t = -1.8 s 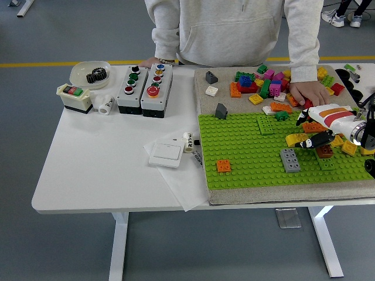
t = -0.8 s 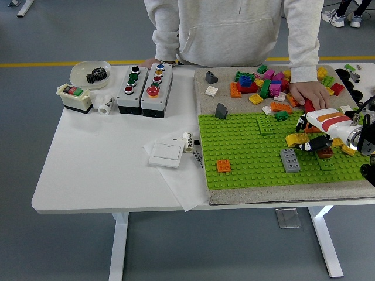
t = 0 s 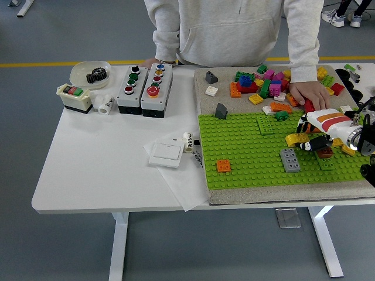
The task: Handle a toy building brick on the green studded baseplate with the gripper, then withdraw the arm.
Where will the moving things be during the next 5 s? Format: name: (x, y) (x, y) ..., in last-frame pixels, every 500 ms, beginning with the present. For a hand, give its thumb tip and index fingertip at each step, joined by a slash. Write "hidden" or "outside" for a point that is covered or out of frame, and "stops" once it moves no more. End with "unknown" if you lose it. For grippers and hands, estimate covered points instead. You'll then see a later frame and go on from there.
yellow curved toy brick: (297, 140) (298, 140) (298, 140) (297, 138) (299, 135) (301, 130) (309, 135) (316, 145) (322, 155) (326, 158) (328, 162)
white and black robot hand: (295, 145)/(298, 132) (296, 144)/(299, 133) (296, 143)/(299, 133) (296, 142)/(299, 133) (297, 138)/(301, 129) (299, 133)/(303, 125) (308, 139)/(310, 128) (315, 150)/(318, 139) (321, 160)/(323, 148) (325, 164)/(327, 152) (327, 167)/(329, 155)

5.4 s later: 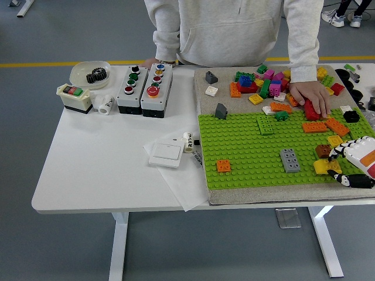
yellow curved toy brick: (328, 166) (330, 159) (330, 160) stops
white and black robot hand: (328, 172)/(329, 160) (331, 163)/(333, 152) (331, 165)/(333, 154) (332, 166)/(333, 156) (333, 170)/(331, 155) (334, 171)/(328, 148) (336, 167)/(328, 140) (339, 150)/(337, 120) (341, 140)/(347, 127) (333, 158)/(338, 146) (326, 161)/(332, 150)
human hand on the left: (152, 68)/(139, 66) (152, 68)/(139, 66) (152, 68)/(139, 66) (152, 68)/(139, 66) (152, 68)/(139, 66) (152, 68)/(139, 66) (152, 68)/(139, 66) (152, 67)/(140, 66) (141, 25)/(148, 36) outside outside
human hand on the right: (302, 104)/(319, 113) (302, 104)/(319, 113) (302, 104)/(319, 113) (302, 105)/(319, 113) (302, 104)/(318, 113) (302, 104)/(318, 113) (302, 104)/(319, 113) (301, 105)/(317, 113) (305, 84)/(316, 104) (180, 52)/(187, 59) (18, 52)/(22, 54)

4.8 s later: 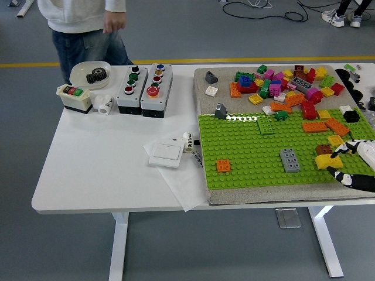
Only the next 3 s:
white and black robot hand: (328, 169)/(332, 157) (339, 137)/(339, 129) (362, 124)/(345, 107) (370, 122)/(345, 97) (368, 120)/(343, 93) (367, 123)/(343, 96) (367, 124)/(343, 96)

